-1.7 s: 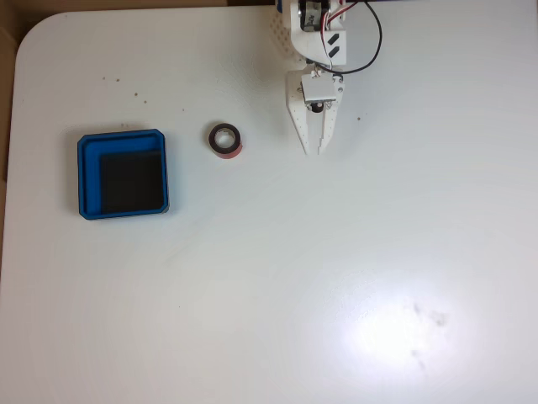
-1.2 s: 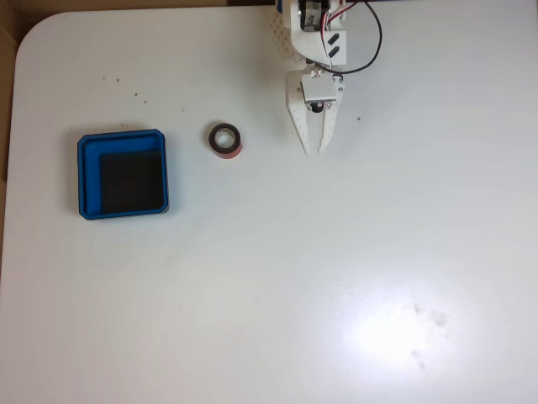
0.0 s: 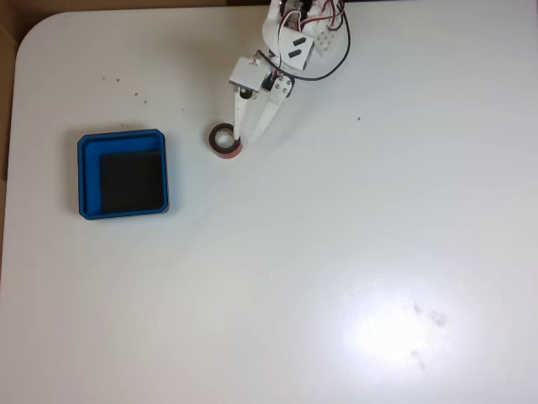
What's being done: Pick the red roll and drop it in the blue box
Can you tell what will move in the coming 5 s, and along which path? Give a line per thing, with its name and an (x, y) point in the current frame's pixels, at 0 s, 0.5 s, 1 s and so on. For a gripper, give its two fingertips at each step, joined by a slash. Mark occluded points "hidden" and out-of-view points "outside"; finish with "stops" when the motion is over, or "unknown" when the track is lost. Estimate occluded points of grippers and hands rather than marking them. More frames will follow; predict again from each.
gripper: (236, 138)/(236, 138) (208, 122)/(208, 122) (204, 132)/(204, 132) (197, 148)/(197, 148) (216, 137)/(216, 137) (217, 147)/(217, 147) (217, 145)/(217, 148) (221, 145)/(218, 170) (225, 145)/(219, 169) (228, 144)/(222, 169) (223, 154)/(217, 178)

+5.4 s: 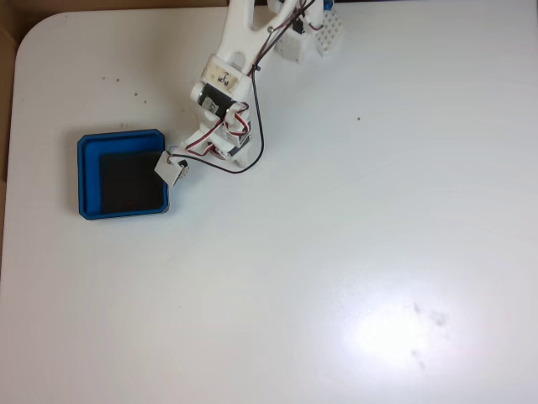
red tape roll: (223, 139) (221, 138) (216, 140) (193, 137) (159, 155) (122, 167) (110, 172) (115, 175) (121, 178) (130, 178) (130, 178)
gripper: (225, 153)/(219, 177) (225, 152)/(225, 154) (221, 154)/(221, 155) (203, 153)/(203, 154) (174, 167)/(173, 168) (120, 183)/(121, 183) (123, 183)/(123, 184) (123, 183)/(123, 184) (123, 184)/(124, 193) (119, 174)/(120, 188) (153, 143)/(156, 157)

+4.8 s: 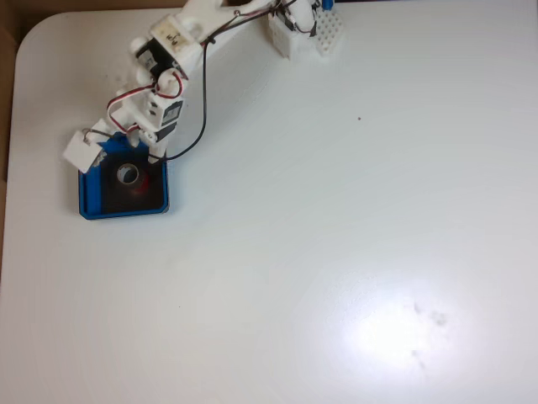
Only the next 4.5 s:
gripper: (134, 153)/(136, 167) (178, 129)/(183, 142) (200, 129)/(208, 139) (236, 142)/(248, 149) (283, 155)/(298, 157) (317, 157)/(333, 156) (318, 156)/(328, 155) (318, 154)/(318, 154) stops

